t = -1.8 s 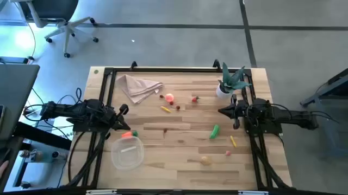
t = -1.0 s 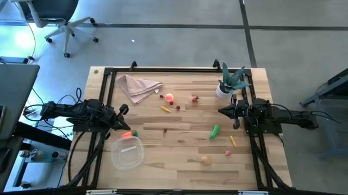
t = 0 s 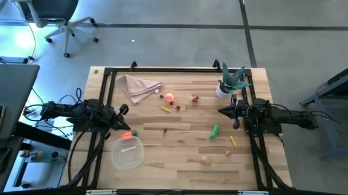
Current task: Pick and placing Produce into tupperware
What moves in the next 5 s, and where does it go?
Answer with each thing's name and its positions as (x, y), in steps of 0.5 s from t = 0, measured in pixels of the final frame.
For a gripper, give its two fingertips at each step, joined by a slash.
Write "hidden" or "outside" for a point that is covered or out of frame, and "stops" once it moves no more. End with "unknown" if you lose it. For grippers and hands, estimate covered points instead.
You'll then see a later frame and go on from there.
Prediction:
robot's left gripper: (130, 130)/(130, 130) (130, 130)/(130, 130) (130, 130)/(130, 130) (130, 130)/(130, 130) (130, 130)/(130, 130) (130, 130)/(130, 130) (130, 130)/(130, 130) (130, 130)/(130, 130) (130, 130)/(130, 130) (128, 115)/(128, 115) (104, 116)/(103, 116)

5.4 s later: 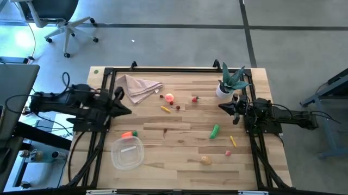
clear plastic container: (128, 153) (128, 153) (128, 153) (128, 153) (135, 152) (144, 150) (153, 149) (159, 147) (164, 145) (167, 141) (170, 135)
robot's left gripper: (134, 113)/(134, 113) (138, 134)/(138, 134) (130, 147)/(130, 148) (139, 148)/(139, 148) (150, 148)/(150, 148) (155, 145)/(155, 145) (164, 149)/(164, 149) (173, 144)/(173, 145) (177, 140)/(177, 140) (177, 132)/(177, 132) (173, 121)/(173, 121)

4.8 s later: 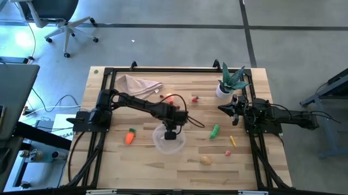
clear plastic container: (169, 139) (170, 130) (171, 130) (172, 134) stops
robot's left gripper: (173, 127)/(173, 127) (174, 117)/(174, 118) (173, 134)/(173, 134) (177, 149)/(177, 149) (178, 146)/(177, 146) (174, 134)/(174, 134) (162, 117)/(162, 117) (149, 113)/(149, 113) (143, 115)/(144, 115) (143, 120)/(143, 120) (143, 119)/(143, 120)

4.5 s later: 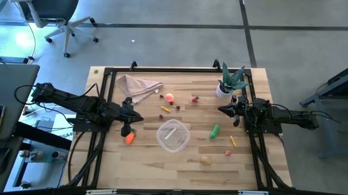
robot's right gripper: (218, 109)/(218, 109) (218, 108)/(218, 108) (218, 108)/(218, 108) (230, 102)/(229, 101) (221, 105)/(221, 102) (221, 104)/(223, 103) (218, 114)/(221, 113) (214, 125)/(217, 124) (213, 124)/(216, 125) (216, 130)/(219, 132) (214, 128)/(219, 131)

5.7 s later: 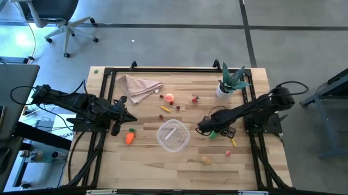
robot's right gripper: (212, 129)/(219, 132) (212, 129)/(218, 133) (211, 132)/(217, 135) (212, 132)/(217, 135) (212, 132)/(217, 135) (211, 132)/(216, 133) (210, 131)/(214, 130) (206, 128)/(210, 126) (207, 129)/(211, 127) (204, 128)/(207, 125) (189, 127)/(191, 122)

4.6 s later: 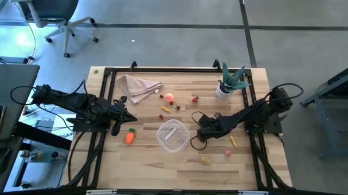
green toy cucumber: hidden hidden (173, 123) (172, 131) (174, 133) stops
robot's right gripper: (202, 128)/(205, 125) (183, 127)/(185, 121) (173, 128)/(173, 123) (172, 136)/(173, 131) (175, 137)/(175, 132) (175, 137)/(175, 132) (174, 137)/(175, 131) (175, 135)/(175, 129) (181, 133)/(182, 126) (201, 124)/(204, 118) (218, 129)/(224, 125)

